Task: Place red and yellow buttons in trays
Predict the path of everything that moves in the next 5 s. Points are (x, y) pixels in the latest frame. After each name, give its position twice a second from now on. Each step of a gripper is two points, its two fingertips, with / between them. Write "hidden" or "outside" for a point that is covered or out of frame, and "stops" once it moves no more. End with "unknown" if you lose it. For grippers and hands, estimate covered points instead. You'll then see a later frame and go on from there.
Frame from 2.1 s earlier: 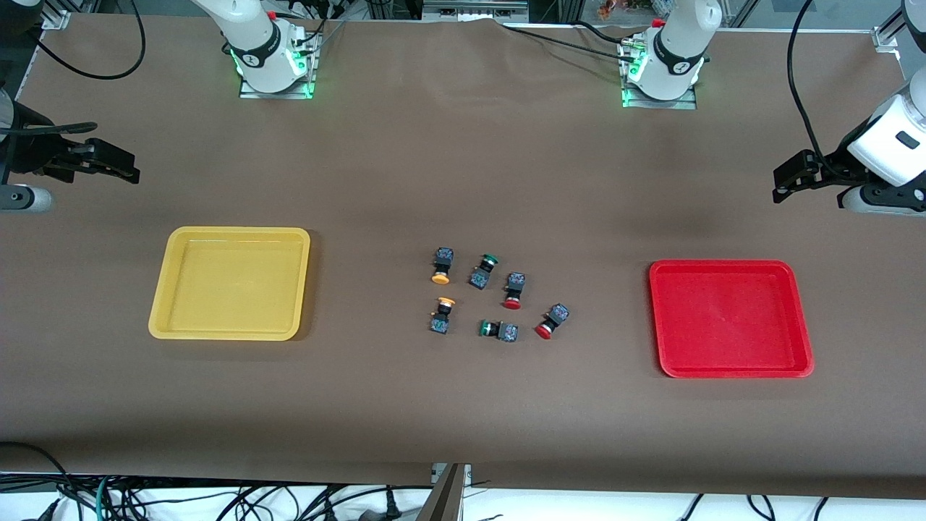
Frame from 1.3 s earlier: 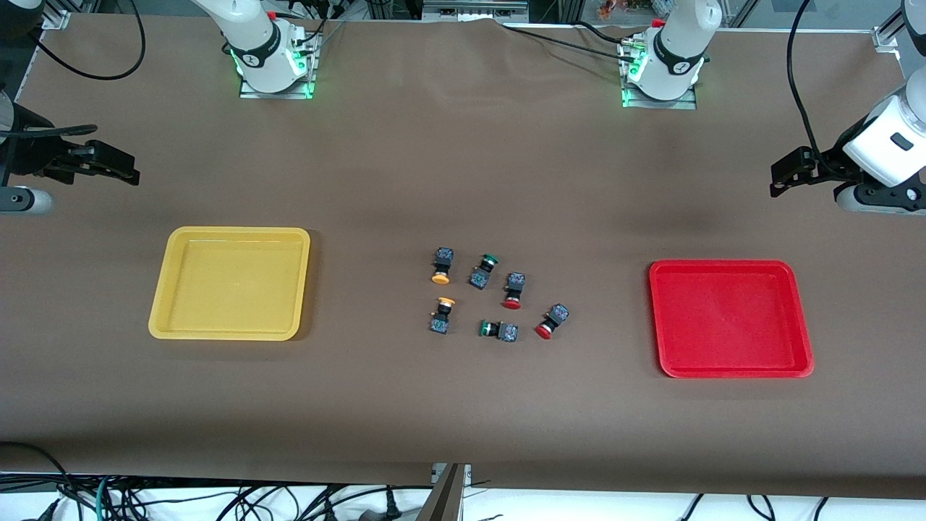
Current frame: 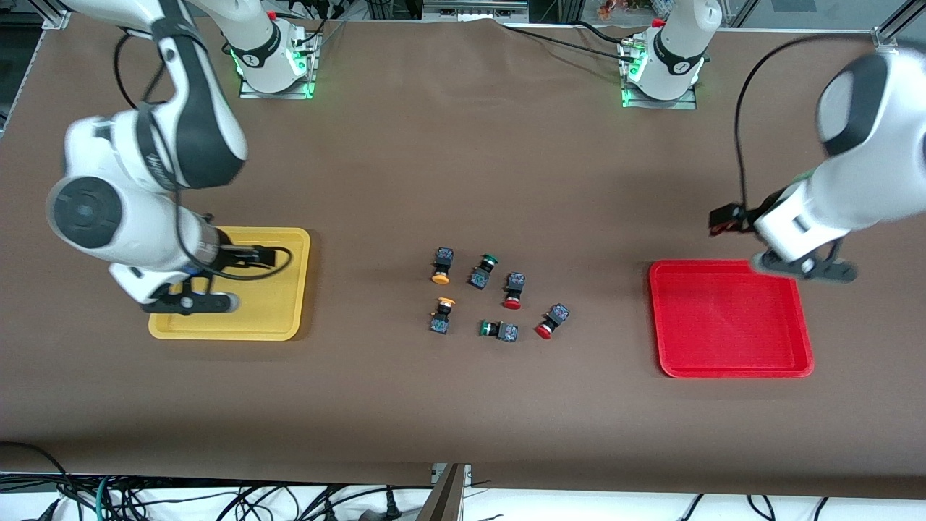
yellow push button: (443, 265) (443, 265) (443, 265) (443, 265) (443, 265) (443, 265) (401, 273) hidden hidden hidden (197, 285)
red push button: (551, 321) (551, 321) (551, 321) hidden hidden hidden hidden hidden hidden hidden (697, 308)
robot's left gripper: (714, 230)/(765, 237) (628, 283)/(673, 297) (574, 310)/(611, 331) (540, 315)/(572, 338) (537, 318)/(560, 334) (551, 325)/(564, 334) (626, 320)/(640, 330) (693, 309)/(705, 320) (671, 303)/(698, 331) (598, 290)/(632, 313) (504, 282)/(541, 293)
robot's right gripper: (216, 264)/(265, 264) (288, 276)/(332, 281) (365, 269)/(404, 278) (411, 258)/(448, 266) (421, 259)/(457, 265) (432, 262)/(448, 264) (401, 269)/(417, 272) (294, 276)/(312, 278) (214, 277)/(233, 278) (197, 272)/(214, 275) (189, 279)/(206, 280)

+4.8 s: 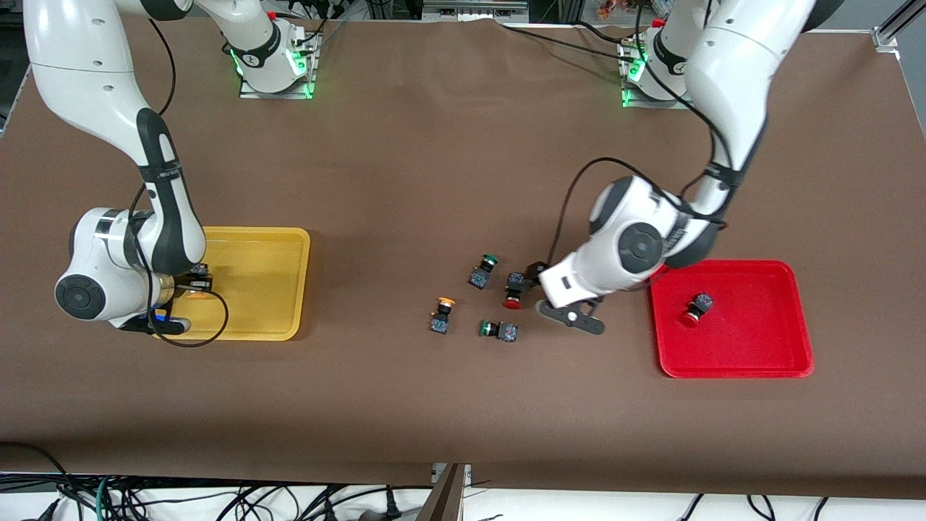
yellow push button: (441, 316) (441, 316) (441, 316) (441, 316) (441, 316) hidden hidden hidden hidden (331, 315) (269, 290)
red push button: (514, 289) hidden hidden hidden hidden hidden hidden hidden (758, 324) stops
robot's left gripper: (532, 283)/(569, 298) (494, 287)/(532, 295) (494, 289)/(519, 293) (505, 295)/(522, 297) (562, 303)/(580, 308) (666, 317)/(682, 329) (745, 320)/(760, 332) (738, 317)/(767, 342) (740, 288)/(781, 311) (757, 246)/(812, 257) (775, 221)/(835, 223)
robot's right gripper: (189, 276)/(206, 278) (187, 282)/(208, 285) (186, 291)/(227, 291) (259, 298)/(300, 296) (344, 302)/(382, 309) (396, 301)/(432, 309) (417, 305)/(453, 312) (427, 311)/(450, 315) (409, 320)/(423, 322) (313, 304)/(328, 304) (253, 278)/(268, 278)

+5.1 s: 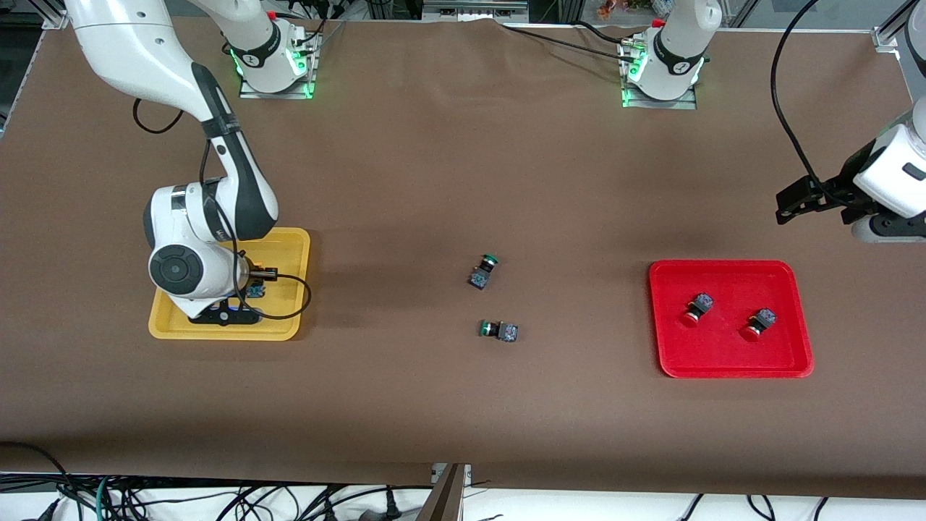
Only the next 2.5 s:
robot's left gripper: (780, 218)/(840, 218) (769, 207)/(827, 206) (762, 207)/(820, 207) stops
robot's right gripper: (247, 275)/(262, 275) (243, 270)/(257, 272) (205, 277)/(243, 278) (127, 244)/(180, 243) (105, 198)/(165, 194) (82, 164)/(145, 160)

